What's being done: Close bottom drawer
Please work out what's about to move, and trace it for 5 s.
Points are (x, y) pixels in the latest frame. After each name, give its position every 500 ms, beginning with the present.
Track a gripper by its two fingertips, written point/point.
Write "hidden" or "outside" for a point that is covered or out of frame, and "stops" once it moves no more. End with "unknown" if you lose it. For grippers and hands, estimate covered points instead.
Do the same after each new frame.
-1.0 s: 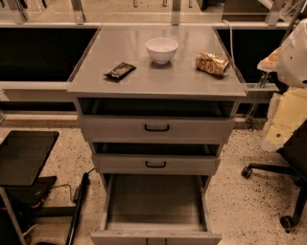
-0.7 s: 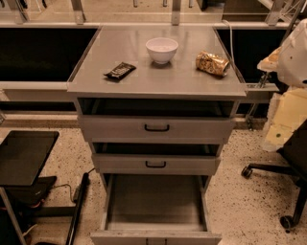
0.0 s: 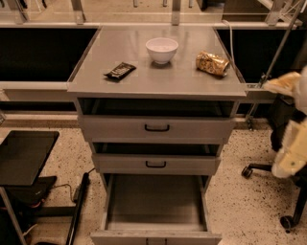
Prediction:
robot gripper with yellow fingers: (263, 86)/(276, 173) (264, 137)/(273, 216) (257, 192)/(269, 243) outside outside outside outside outside (227, 237)/(230, 243) (210, 240)/(212, 243) outside

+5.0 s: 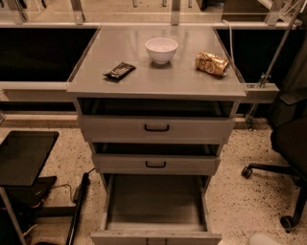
gray drawer with black handle: (156, 208) (156, 208) (156, 208) (156, 208) (156, 208) (156, 204) (156, 199) (156, 193) (156, 188) stops
robot gripper with yellow fingers: outside outside outside (206, 242)/(207, 243) (201, 241)/(202, 243) (198, 238)/(201, 243) (197, 232)/(199, 243) (195, 225)/(198, 243) (193, 221)/(196, 243) (193, 221)/(196, 243) (189, 221)/(191, 243)

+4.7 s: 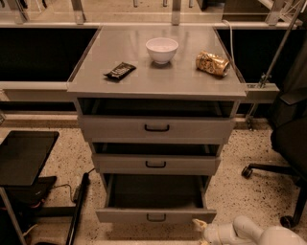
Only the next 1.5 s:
gray drawer with black handle: (156, 188) (156, 188) (156, 182) (156, 176)
robot gripper with yellow fingers: (193, 221)/(196, 243) (187, 222)/(188, 243) (186, 212)/(185, 239) (187, 203)/(185, 234)

